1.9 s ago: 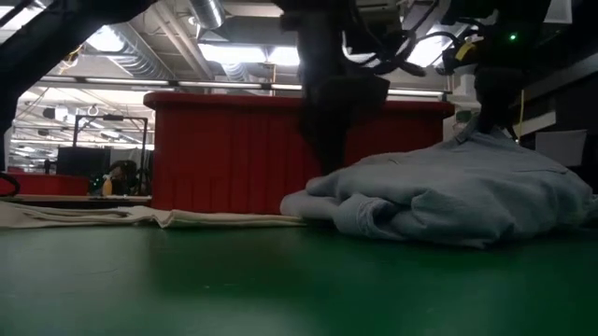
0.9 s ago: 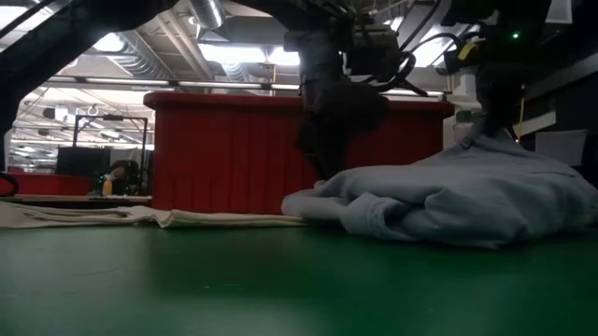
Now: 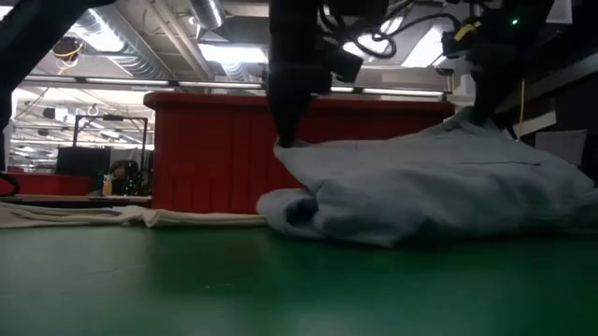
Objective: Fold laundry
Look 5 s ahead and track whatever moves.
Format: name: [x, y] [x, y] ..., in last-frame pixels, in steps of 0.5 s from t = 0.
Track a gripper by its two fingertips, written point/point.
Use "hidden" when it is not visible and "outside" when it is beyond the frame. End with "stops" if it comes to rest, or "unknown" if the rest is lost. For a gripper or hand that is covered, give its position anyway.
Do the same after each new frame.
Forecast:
light blue denim garment: [435, 187] [426, 192] [424, 196] [424, 198] [424, 199] [424, 199] [424, 199] [426, 200] [435, 204] [432, 206] [429, 207]
robot's left gripper: [287, 149]/[287, 149] [287, 166]/[287, 166] [295, 167]/[296, 168] [295, 166]/[298, 169] [299, 161]/[301, 163] [309, 155]/[311, 157] [361, 146]/[365, 147] [365, 192]/[370, 195] [374, 225]/[379, 228] [427, 181]/[434, 179] [461, 134]/[471, 130]
robot's right gripper: [479, 124]/[480, 124] [478, 152]/[478, 151] [475, 164]/[476, 163] [474, 164]/[475, 163] [473, 167]/[478, 161] [499, 166]/[502, 159] [493, 155]/[496, 151] [460, 176]/[466, 173] [510, 229]/[513, 229] [482, 182]/[484, 187] [441, 119]/[443, 129]

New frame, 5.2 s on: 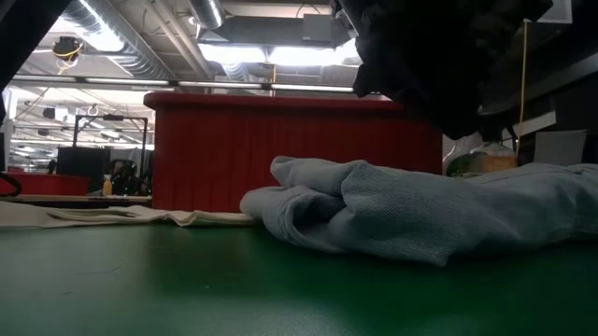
robot's left gripper: [462, 133]/[471, 129] [461, 134]/[470, 130] [463, 130]/[472, 128] [446, 136]/[463, 133] [392, 82]/[401, 71] [323, 49]/[330, 46] [278, 91]/[285, 92] [274, 131]/[282, 132] [271, 157]/[278, 158] [287, 149]/[287, 149] [316, 88]/[316, 88]
robot's right gripper: [436, 113]/[437, 123] [436, 113]/[437, 123] [436, 113]/[437, 123] [435, 112]/[436, 123] [432, 104]/[431, 113] [430, 93]/[429, 100] stops

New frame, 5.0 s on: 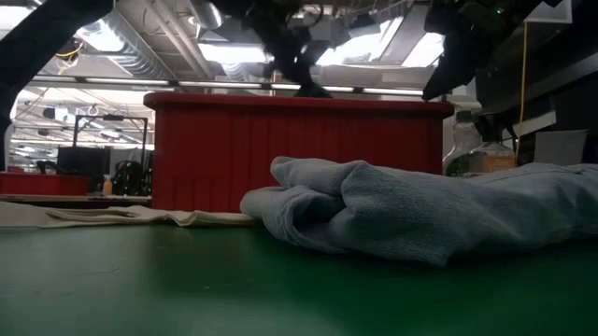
dark green garment: [311, 131] [322, 99] [328, 83] [331, 75] [329, 75] [328, 75] [326, 70] [319, 58] [311, 47] [320, 36] [230, 80]
robot's left gripper: [316, 88]/[316, 88] [330, 23]/[330, 23] outside outside outside outside outside outside outside outside outside
robot's right gripper: [428, 93]/[427, 99] [413, 43]/[413, 52] [409, 9]/[413, 19] [405, 15]/[408, 24] [388, 30]/[391, 39] [377, 27]/[378, 37] [370, 11]/[371, 20] outside outside outside outside

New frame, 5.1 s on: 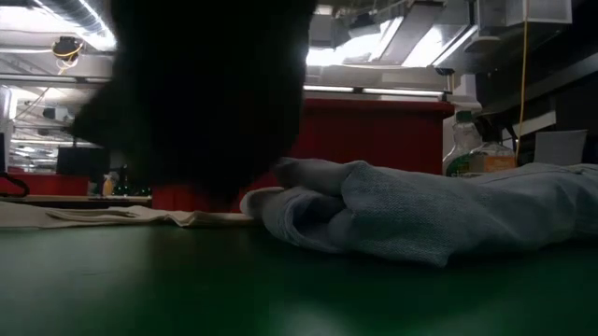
dark green garment: [207, 91] [284, 147] [333, 174] [337, 185] [334, 192] [331, 199] stops
robot's left gripper: outside outside [315, 27]/[315, 27] [311, 57]/[314, 58] outside outside outside outside outside [89, 171]/[31, 144] [87, 210]/[35, 202]
robot's right gripper: outside outside outside [476, 19]/[476, 19] [476, 21]/[476, 21] [482, 26]/[482, 26] [492, 29]/[491, 30] [501, 31]/[500, 31] stops

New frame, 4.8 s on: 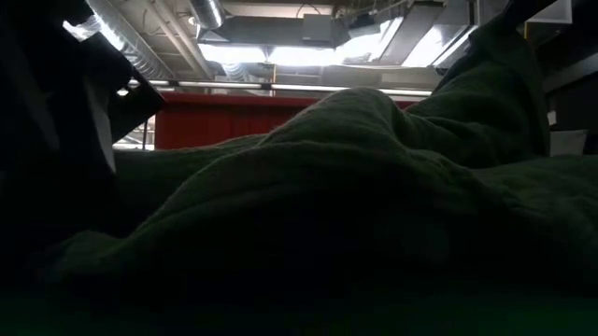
dark green garment: [331, 199] [333, 199] [325, 208] [340, 208] [352, 207] [352, 207] [352, 207] [352, 207] [351, 207] [322, 192] [282, 181]
robot's left gripper: [97, 188]/[45, 171] [92, 226]/[35, 218] [157, 134]/[76, 87] [81, 304]/outside [146, 283]/[132, 289] [132, 284]/[130, 284] [128, 285]/[126, 285] [128, 285]/[126, 285] [128, 284]/[126, 285] [123, 232]/[121, 232] outside
robot's right gripper: [501, 31]/[500, 31] [502, 31]/[499, 32] [510, 27]/[500, 33] [520, 19]/[507, 29] [577, 3]/[544, 30] outside outside outside outside outside outside

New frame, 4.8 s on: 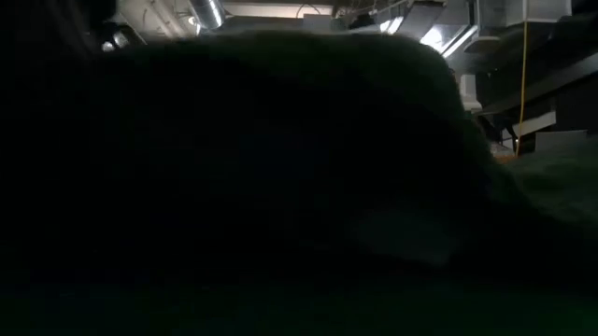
dark green garment: [280, 168] [285, 201] [304, 227] [307, 231] [308, 234] [307, 236] [306, 237] stops
robot's left gripper: [56, 74]/[52, 71] outside outside outside outside outside outside [75, 107]/[60, 68] [216, 133]/[226, 118] [234, 177]/[243, 175] [225, 185]/[230, 181]
robot's right gripper: outside outside outside outside outside outside outside outside outside [590, 94]/[553, 96] [534, 94]/[504, 101]

